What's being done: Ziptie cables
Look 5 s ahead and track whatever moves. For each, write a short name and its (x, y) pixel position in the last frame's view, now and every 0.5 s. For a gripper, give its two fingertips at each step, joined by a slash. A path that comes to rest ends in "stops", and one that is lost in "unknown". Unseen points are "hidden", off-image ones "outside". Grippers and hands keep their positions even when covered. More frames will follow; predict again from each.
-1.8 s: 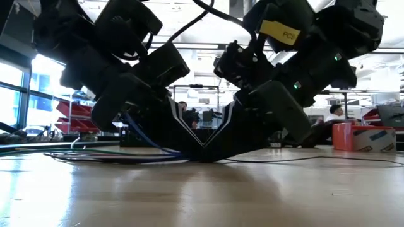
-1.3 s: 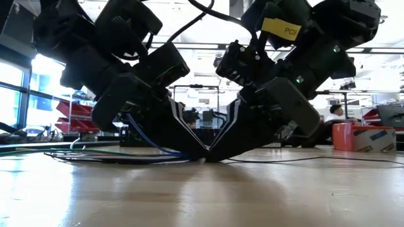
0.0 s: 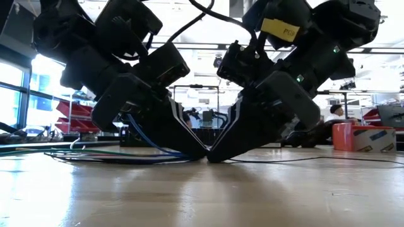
multicolored cable bundle: (128, 154) (128, 154) (116, 154) (115, 154) (115, 154) (114, 155) (112, 155) (112, 155) (112, 155) stops
black zip tie: (295, 160) (296, 160) (299, 162) (293, 161) (286, 160) (283, 159) (280, 159) (279, 159) (280, 159) (288, 155) (288, 133)
robot's left gripper: (205, 154)/(205, 154) (205, 154)/(205, 154) (191, 159)/(191, 159) (194, 154)/(194, 154) (194, 154)/(194, 154) (190, 154)/(190, 154) (193, 146)/(190, 145) (198, 152)/(195, 153) (196, 154)/(196, 154) (189, 155)/(189, 155) (201, 117)/(199, 114)
robot's right gripper: (212, 163)/(210, 161) (217, 168)/(217, 168) (259, 191)/(259, 191) (230, 155)/(229, 153) (201, 162)/(202, 160) (215, 173)/(216, 173) (216, 172)/(216, 172) (215, 172)/(215, 172) (215, 172)/(215, 172) (252, 165)/(252, 165) (266, 136)/(263, 132)

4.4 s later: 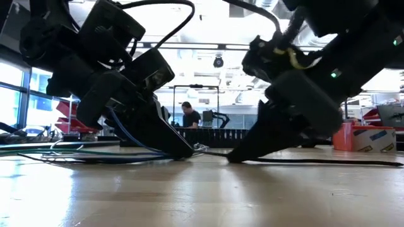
multicolored cable bundle: (109, 154) (109, 155) (109, 155) (109, 155) (110, 155) (112, 156) (114, 156) (116, 156) stops
black zip tie: (288, 161) (287, 131) (290, 138) (292, 146) (292, 145) (292, 145) (295, 147) (298, 150) (302, 154) stops
robot's left gripper: (189, 156)/(189, 156) (203, 126)/(202, 124) (176, 96)/(178, 94) (191, 127)/(187, 125) (194, 148)/(192, 149) (194, 148)/(194, 148) (186, 153)/(186, 153) (184, 150)/(184, 150) (175, 108)/(176, 108) (173, 119)/(176, 121) (173, 141)/(174, 142)
robot's right gripper: (243, 175)/(243, 175) (264, 135)/(263, 132) (259, 114)/(251, 113) (202, 156)/(204, 157) (199, 154)/(199, 154) (199, 152)/(199, 152) (211, 159)/(211, 159) (234, 171)/(234, 171) (245, 105)/(241, 109) (229, 108)/(231, 106) (214, 123)/(213, 119)

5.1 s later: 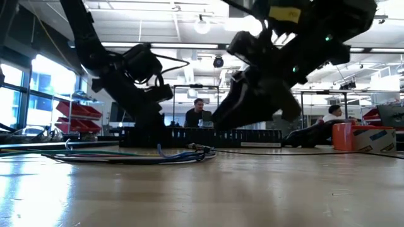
multicolored cable bundle: (119, 156) (125, 157) (128, 160) (130, 162) (133, 165) (133, 165) (123, 164) (142, 139) (144, 137) (155, 129) (155, 120)
black zip tie: (302, 154) (304, 156) (297, 158) (290, 159) (284, 160) (284, 160) (278, 192) (297, 133) (295, 134) (297, 119) (246, 126)
robot's left gripper: (173, 145)/(175, 145) (180, 138)/(181, 138) (183, 99)/(183, 97) (173, 95)/(172, 93) (163, 85)/(162, 82) (164, 95)/(163, 93) (168, 86)/(163, 85) (173, 87)/(164, 80) (194, 141)/(195, 142) (184, 157)/(184, 158) (147, 88)/(147, 88)
robot's right gripper: (215, 128)/(212, 120) (220, 147)/(204, 137) (224, 163)/(212, 159) (244, 160)/(244, 160) (263, 136)/(249, 136) (263, 168)/(248, 165) (254, 128)/(254, 128) (253, 66)/(253, 66) (256, 62)/(256, 62) (266, 53)/(266, 53) (252, 78)/(252, 78)

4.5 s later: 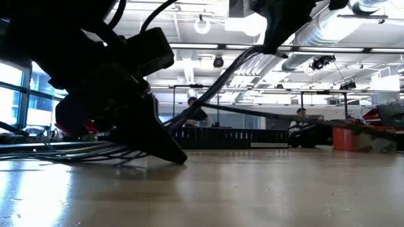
multicolored cable bundle: (155, 129) (155, 120) (155, 110) (169, 121) (183, 132) (190, 139) (191, 140) stops
black zip tie: (297, 119) (246, 126) (194, 132) (197, 127) (199, 122) (213, 101) (229, 100) (230, 101) (228, 103) (225, 103) (223, 102)
robot's left gripper: (184, 157)/(184, 158) (147, 88)/(147, 88) (147, 118)/(147, 118) (158, 130)/(158, 130) (156, 95)/(157, 95) (156, 73)/(158, 72) (166, 80)/(169, 80) (185, 110)/(192, 112) (188, 141)/(194, 146) (199, 108)/(201, 109) (184, 128)/(187, 131)
robot's right gripper: (266, 53)/(266, 53) (252, 78)/(252, 78) (250, 99)/(250, 99) (260, 104)/(260, 104) (268, 109)/(268, 109) (286, 128)/(286, 128) (283, 112)/(280, 109) (264, 49)/(260, 62) (274, 34)/(266, 54) outside outside

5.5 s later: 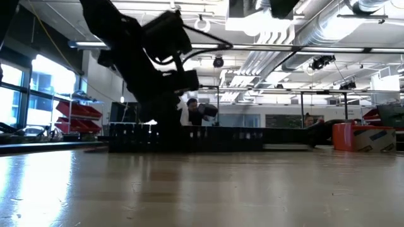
multicolored cable bundle: (193, 143) (187, 146) (183, 149) stops
black zip tie: (220, 101) (240, 82) (256, 66) stops
black slotted cable duct: (210, 139) (200, 140) (193, 142) stops
robot's left gripper: (187, 151)/(187, 151) (154, 158)/(154, 158) (157, 134)/(156, 134) (123, 77)/(130, 75) (77, 133)/(93, 138) (79, 150)/(98, 152) (97, 149)/(108, 148) (141, 129)/(147, 124) (130, 145)/(134, 144) (175, 152)/(177, 154) (200, 97)/(202, 97)
robot's right gripper: outside outside outside outside outside outside outside outside outside outside (216, 47)/(210, 55)

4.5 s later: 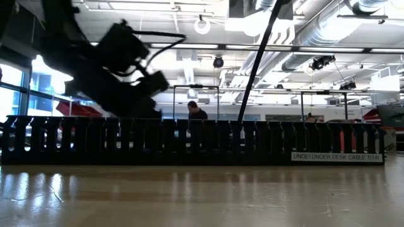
long black duct cover: hidden hidden hidden hidden hidden hidden (199, 103) (194, 58) (177, 63) (172, 89) (174, 96)
robot's left gripper: (175, 152)/(177, 154) (200, 97)/(202, 97) (144, 92)/(148, 89) (140, 98)/(144, 95) (142, 95)/(146, 91) (146, 76)/(148, 69) (124, 15)/outside outside (85, 14)/(85, 14) (79, 53)/(79, 53) (63, 46)/(63, 46)
robot's right gripper: outside (216, 47)/(210, 55) (207, 101)/(200, 104) (201, 152)/(196, 146) (206, 172)/(202, 166) (198, 166)/(199, 163) (201, 105)/(201, 107) (211, 52)/(207, 63) (203, 64)/(200, 78) (202, 79)/(200, 91) (199, 80)/(196, 92)

